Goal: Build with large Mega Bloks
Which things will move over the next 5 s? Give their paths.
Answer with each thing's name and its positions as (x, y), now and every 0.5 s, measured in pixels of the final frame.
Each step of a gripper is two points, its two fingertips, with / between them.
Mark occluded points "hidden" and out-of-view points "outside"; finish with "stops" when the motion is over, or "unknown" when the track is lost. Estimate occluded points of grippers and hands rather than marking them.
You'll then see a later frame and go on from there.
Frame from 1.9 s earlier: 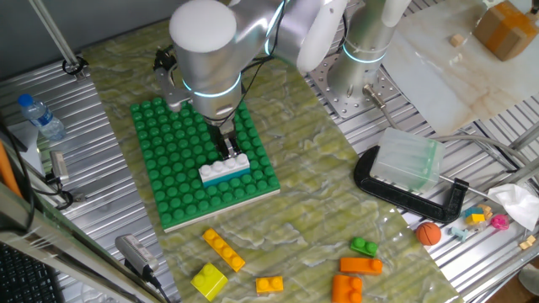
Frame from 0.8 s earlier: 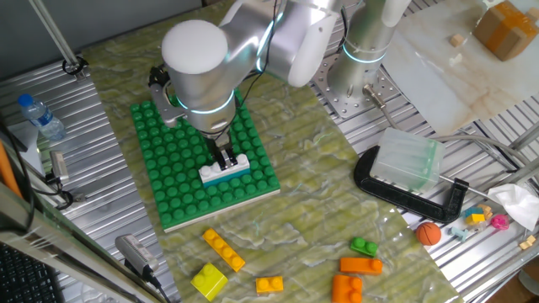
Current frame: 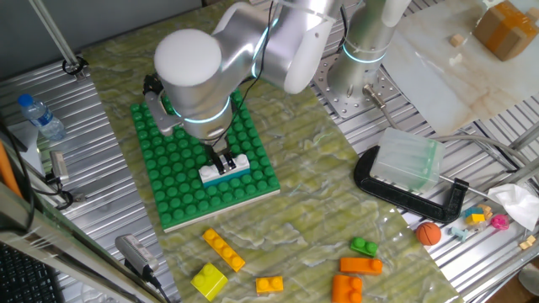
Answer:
gripper: (222, 165)/(222, 165) (225, 166)/(225, 166) (229, 166)/(229, 166) (224, 184)/(224, 184) (223, 197)/(223, 197) (226, 200)/(226, 200) (226, 199)/(226, 199) (225, 201)/(225, 201) (222, 214)/(222, 214) (218, 224)/(218, 224) (218, 225)/(218, 225)

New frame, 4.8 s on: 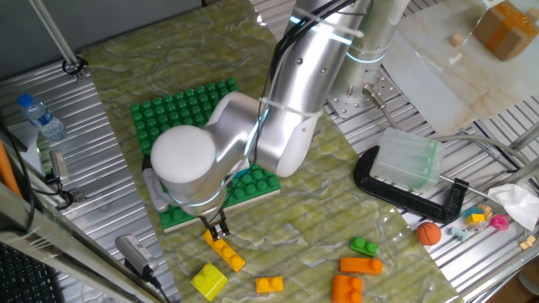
long yellow four-stud block: (224, 250) (224, 250) (224, 250) (224, 250) (224, 250) (226, 248) (231, 245) (235, 242) stops
gripper: (218, 225)/(218, 225) (218, 225)/(218, 225) (209, 239)/(209, 239) (208, 242)/(208, 242) (207, 244)/(207, 244) (208, 241)/(208, 241) (215, 240)/(215, 240) (224, 231)/(224, 231) (228, 224)/(228, 224) stops

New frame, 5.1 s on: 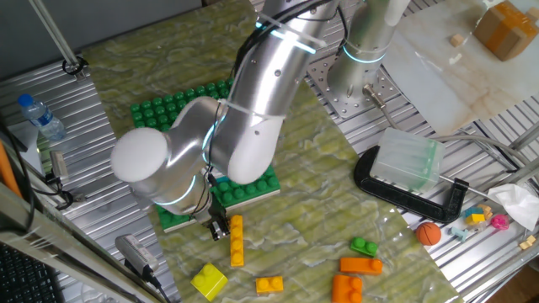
long yellow four-stud block: (237, 241) (237, 241) (242, 242) (251, 244) (260, 245) stops
gripper: (228, 226)/(228, 226) (228, 226)/(228, 226) (227, 226)/(227, 226) (241, 228)/(241, 228) (258, 231)/(258, 231) (263, 228)/(263, 228) (263, 231)/(263, 230) (265, 240)/(257, 232) stops

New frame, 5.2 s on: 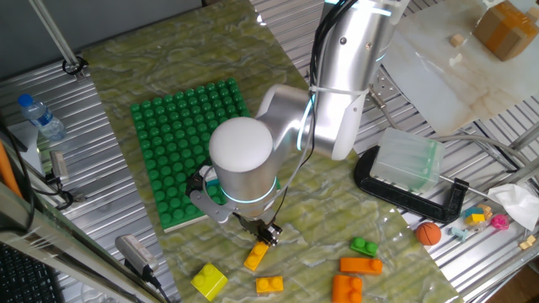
gripper: (265, 240)/(257, 233) (265, 240)/(256, 234) (261, 261)/(249, 252) (265, 260)/(248, 245) (267, 255)/(249, 240) (266, 257)/(249, 242) (266, 258)/(249, 243) (266, 257)/(249, 242) (278, 250)/(256, 233) (272, 248)/(260, 240) (271, 251)/(258, 242)

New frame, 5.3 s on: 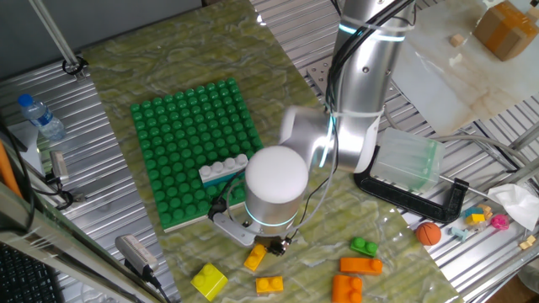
long yellow four-stud block: (263, 247) (263, 247) (263, 247) (263, 247) (263, 245) (263, 243) (264, 241) (260, 226) (245, 189) (227, 176) (225, 167)
gripper: (271, 249)/(259, 241) (271, 251)/(256, 241) (271, 254)/(252, 241) (269, 253)/(253, 243) (267, 253)/(255, 245) (266, 251)/(256, 245) (267, 248)/(258, 241) (263, 230)/(255, 222) (248, 198)/(241, 189) (228, 182)/(222, 173) (226, 173)/(220, 164)

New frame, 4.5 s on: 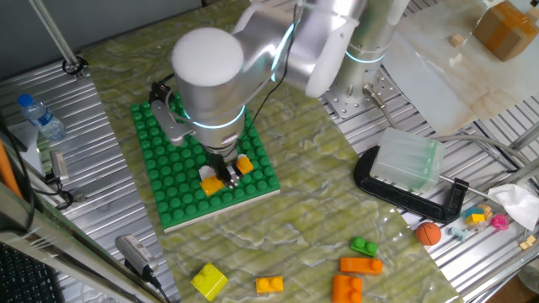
long yellow four-stud block: (227, 176) (225, 167) (225, 168) (222, 163) (220, 159) (218, 156) (220, 157) (221, 161) (222, 162) stops
gripper: (228, 182)/(222, 173) (226, 173)/(220, 164) (224, 174)/(220, 165) (220, 171)/(217, 161) (217, 164)/(214, 155) (216, 164)/(214, 154) (219, 164)/(216, 154) (220, 164)/(217, 155) (222, 170)/(219, 160) (222, 168)/(218, 159) (222, 173)/(219, 164)

